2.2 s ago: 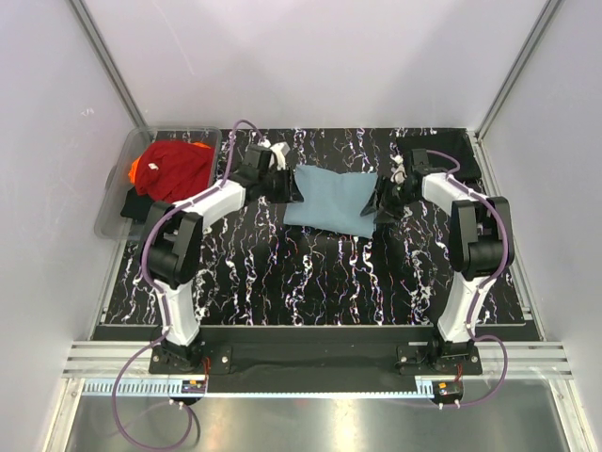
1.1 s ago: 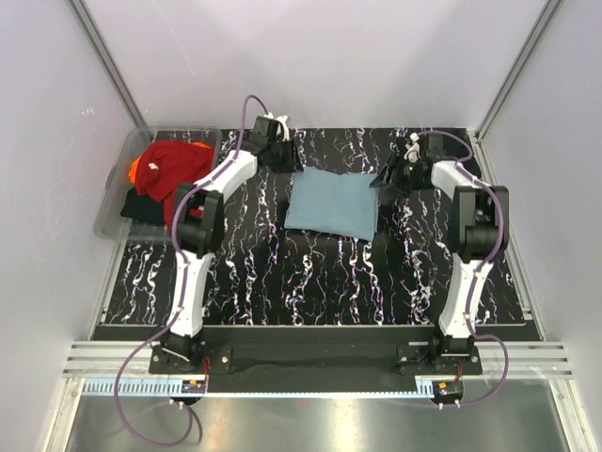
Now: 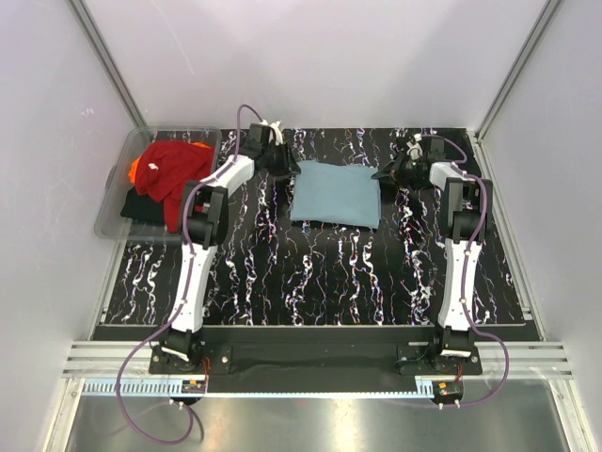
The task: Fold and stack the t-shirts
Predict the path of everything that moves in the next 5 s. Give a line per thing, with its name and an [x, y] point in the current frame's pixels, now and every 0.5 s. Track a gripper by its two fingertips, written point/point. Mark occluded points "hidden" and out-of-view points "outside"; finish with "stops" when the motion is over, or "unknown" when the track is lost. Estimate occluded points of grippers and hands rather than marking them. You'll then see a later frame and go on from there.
folded blue t-shirt: [336, 194] [336, 194] [336, 194] [335, 196] [333, 207] [330, 216] stops
robot's left gripper: [294, 172]/[299, 171] [283, 159]/[291, 158] [290, 207]/[299, 206] [295, 214]/[295, 214] [287, 235]/[288, 235] [284, 210]/[291, 209] [292, 193]/[299, 192] [292, 190]/[298, 190] [291, 190]/[297, 189] [289, 186]/[296, 185] [273, 169]/[282, 169]
robot's right gripper: [372, 179]/[373, 180] [374, 179]/[381, 189] [374, 197]/[382, 207] [374, 216]/[378, 220] [374, 237]/[374, 237] [375, 233]/[385, 240] [374, 190]/[381, 194] [369, 186]/[375, 190] [372, 187]/[372, 187] [370, 184]/[375, 188] [369, 192]/[382, 201]

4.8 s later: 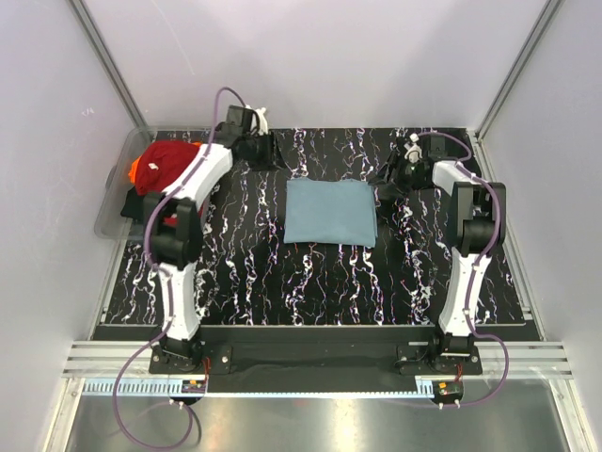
folded blue t-shirt: [330, 212] [330, 212] [329, 213] [339, 210] [359, 200] [395, 186] [420, 168] [430, 160] [439, 156] [449, 152] [446, 154]
robot's left gripper: [278, 169]/[286, 168] [272, 205]/[281, 204] [276, 212]/[285, 213] [276, 216]/[285, 217] [280, 220]/[289, 221] [284, 223]/[293, 224] [284, 222]/[293, 224] [284, 222]/[294, 224] [284, 223]/[294, 224] [286, 225]/[296, 226] [288, 227]/[298, 229]
robot's right gripper: [369, 185]/[381, 194] [359, 197]/[372, 203] [365, 208]/[366, 208] [376, 203]/[376, 203] [392, 187]/[392, 187] [422, 172]/[422, 172] [444, 139]/[444, 139] [456, 134]/[456, 134] [462, 131]/[462, 131] [474, 131]/[474, 131] [474, 136]/[477, 137]

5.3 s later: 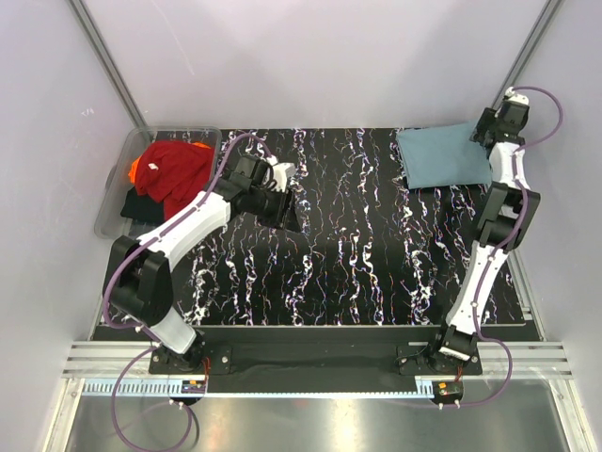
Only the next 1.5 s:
robot's left gripper: [290, 229]/[300, 230] [287, 224]/[298, 227] [261, 187]/[278, 194] [247, 198]/[273, 209]
robot's right gripper: [476, 136]/[494, 141] [461, 147]/[461, 147] [378, 169]/[393, 179] [391, 214]/[413, 221]

